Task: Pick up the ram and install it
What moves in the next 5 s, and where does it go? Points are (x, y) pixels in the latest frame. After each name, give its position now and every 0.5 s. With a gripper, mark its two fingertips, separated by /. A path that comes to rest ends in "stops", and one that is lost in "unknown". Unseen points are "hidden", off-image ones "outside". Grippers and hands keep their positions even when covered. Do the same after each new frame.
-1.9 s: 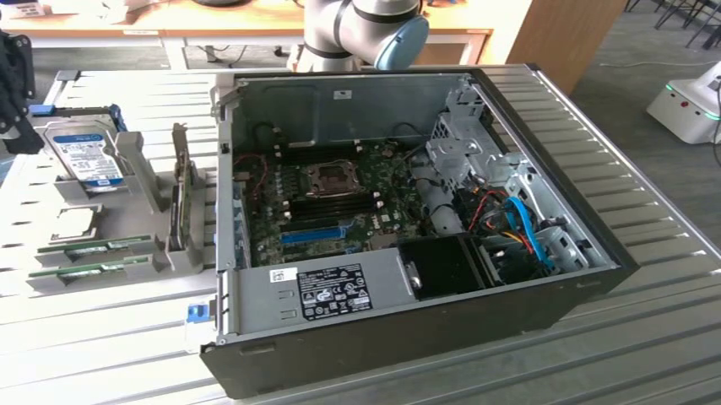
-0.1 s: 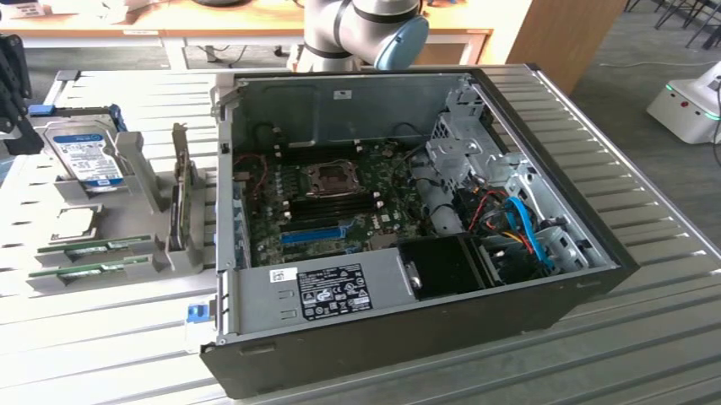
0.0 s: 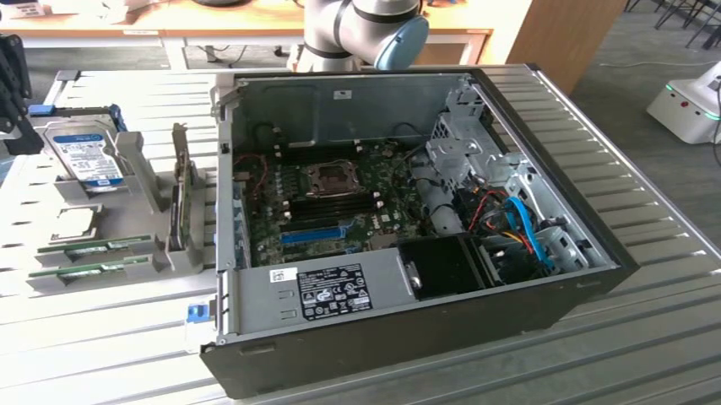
black robot gripper: (36, 153)/(44, 142) (36, 152)/(44, 141) (36, 151)/(44, 140) (36, 151)/(44, 139) (36, 152)/(44, 140) (36, 153)/(45, 140) (37, 155)/(46, 139) (39, 157)/(48, 141) (42, 161)/(50, 145) (47, 166)/(55, 151) (52, 172)/(60, 156)

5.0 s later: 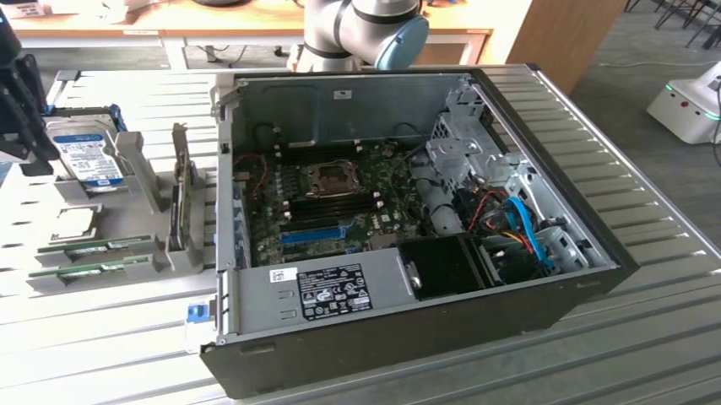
black robot gripper: (52, 172)/(60, 156) (57, 179)/(65, 163) (62, 185)/(69, 169) (65, 190)/(72, 174) (68, 194)/(75, 178) (71, 198)/(78, 182) (74, 201)/(81, 186) (77, 205)/(84, 189) (80, 209)/(86, 193) (83, 213)/(89, 197) (86, 217)/(92, 201)

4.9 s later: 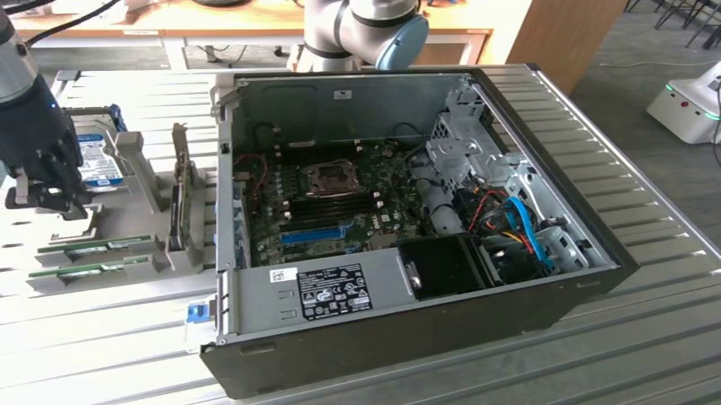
black robot gripper: (86, 216)/(91, 200) (88, 220)/(94, 204) (91, 224)/(96, 208) (93, 228)/(99, 212) (94, 230)/(99, 214) (94, 231)/(99, 215) (94, 233)/(99, 217) (92, 236)/(98, 220) (90, 240)/(96, 223) (89, 244)/(95, 228) (89, 249)/(94, 232)

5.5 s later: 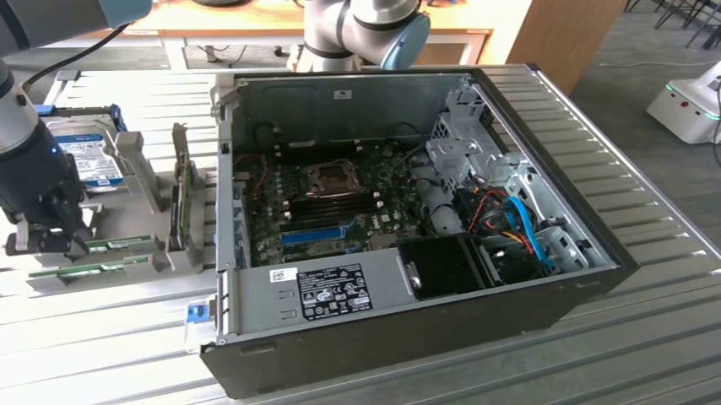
black robot gripper: (88, 253)/(94, 235) (90, 255)/(95, 237) (91, 257)/(96, 239) (93, 260)/(98, 242) (94, 262)/(99, 244) (96, 264)/(100, 246) (98, 266)/(102, 247) (99, 267)/(103, 249) stops

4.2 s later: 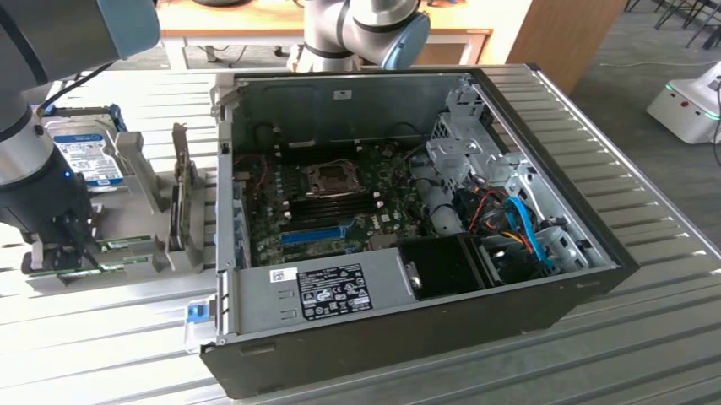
black robot gripper: (101, 270)/(105, 252) (101, 270)/(105, 252) (101, 271)/(105, 253) (101, 271)/(106, 254) (101, 272)/(106, 256) (101, 273)/(106, 256) (103, 273)/(108, 256) (106, 273)/(110, 256) (112, 273)/(115, 256) stops

